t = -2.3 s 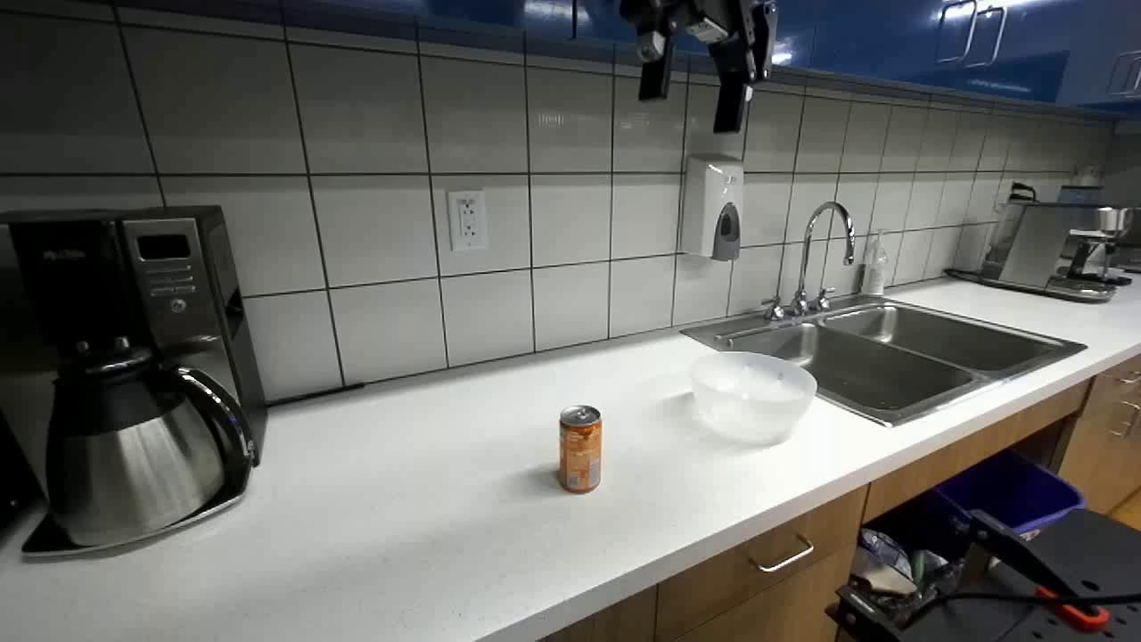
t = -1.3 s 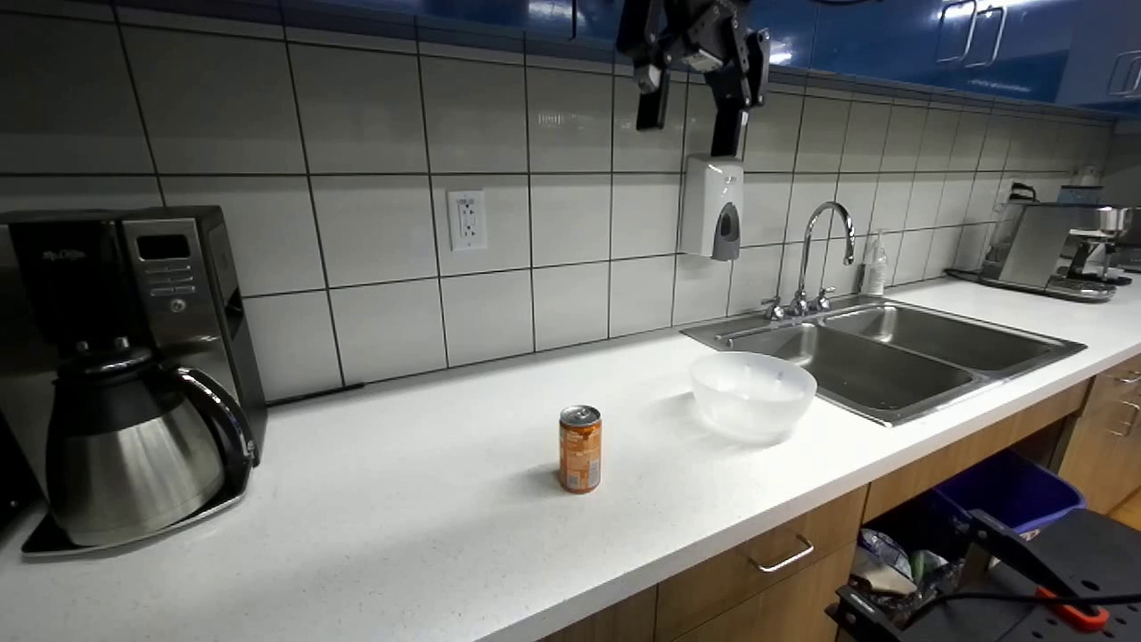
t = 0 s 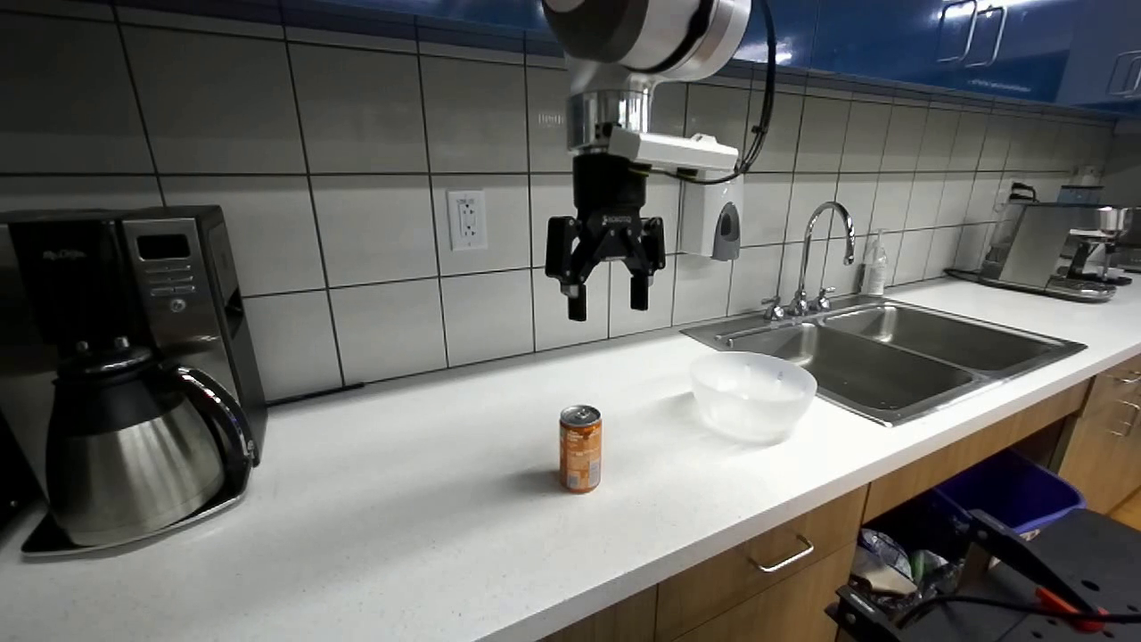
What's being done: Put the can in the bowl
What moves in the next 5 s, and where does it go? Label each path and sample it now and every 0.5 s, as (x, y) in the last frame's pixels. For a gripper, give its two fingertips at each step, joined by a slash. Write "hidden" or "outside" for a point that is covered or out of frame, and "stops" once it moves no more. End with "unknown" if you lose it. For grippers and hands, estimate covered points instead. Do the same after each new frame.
gripper: (635, 309)/(581, 320) (617, 344)/(565, 360) (601, 369)/(551, 387) (602, 376)/(551, 394) (610, 395)/(559, 413) (611, 416)/(560, 436) (605, 416)/(555, 436) stops

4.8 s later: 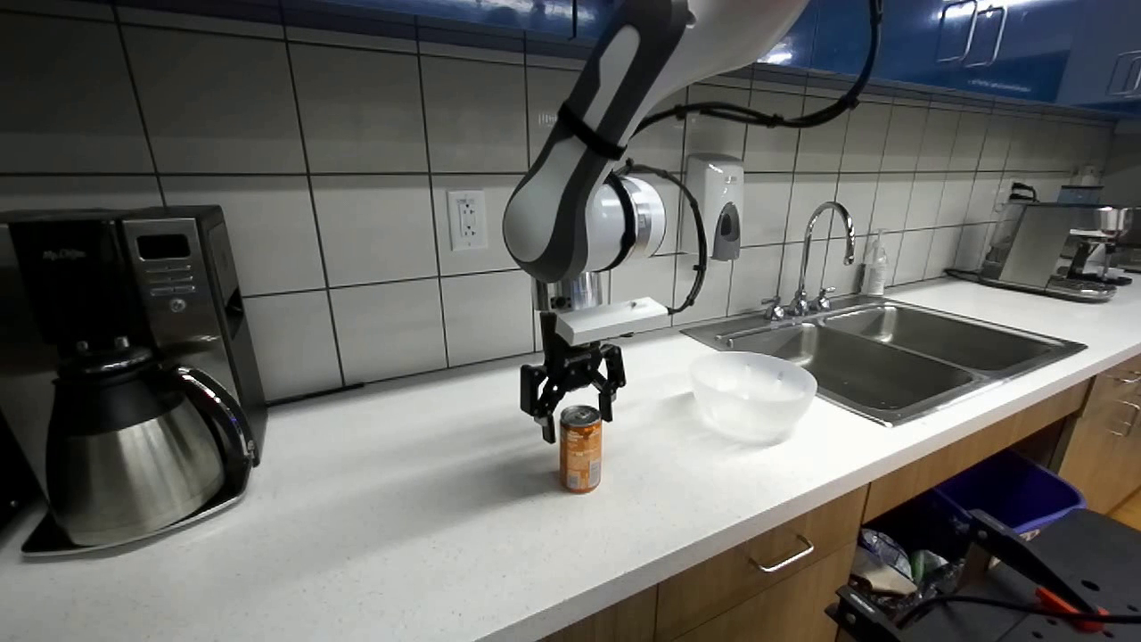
orange can: (579, 449) (579, 450) (578, 451) (574, 434) (571, 417) (576, 396) (613, 360) (657, 329) (702, 323) (742, 327) (743, 335)
gripper: (603, 419)/(553, 440) (605, 427)/(555, 449) (598, 440)/(566, 455) (597, 440)/(564, 456) (585, 432)/(552, 449) (595, 387)/(562, 400) (635, 353)/(602, 364) (678, 323)/(644, 332) (725, 318)/(689, 326) (766, 322)/(729, 329) (765, 333)/(730, 340)

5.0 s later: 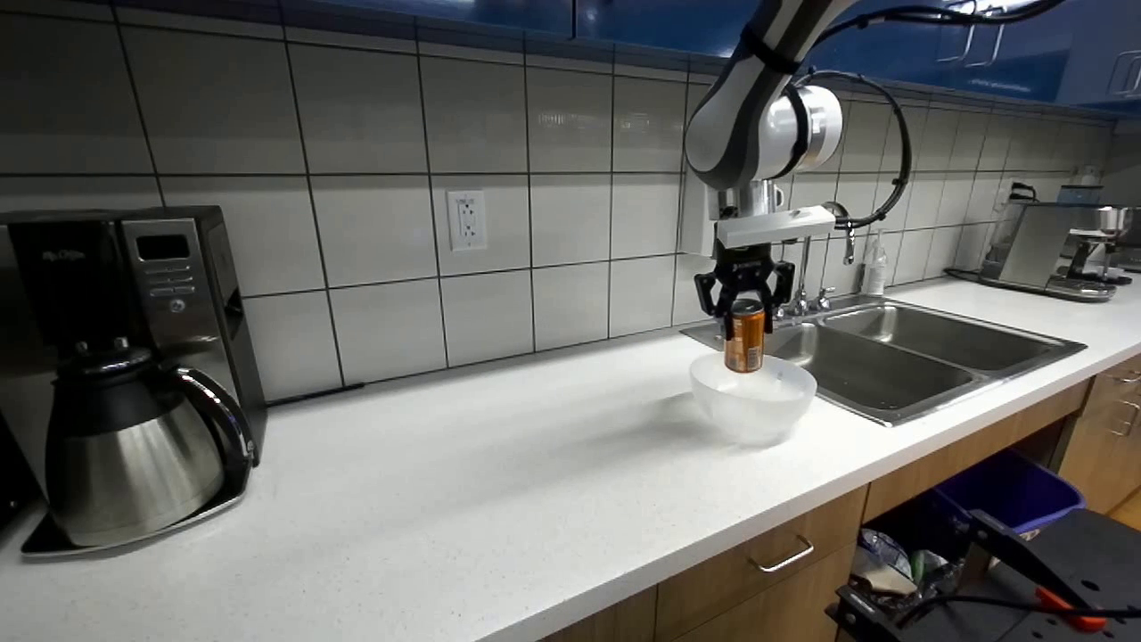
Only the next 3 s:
orange can: (743, 335) (740, 355) (737, 374) (734, 392) stops
gripper: (765, 333)/(730, 340) (757, 356)/(723, 360) (760, 379)/(726, 381) (763, 373)/(714, 376) (744, 356)/(693, 360) (731, 344)/(678, 352) (727, 353)/(672, 365)

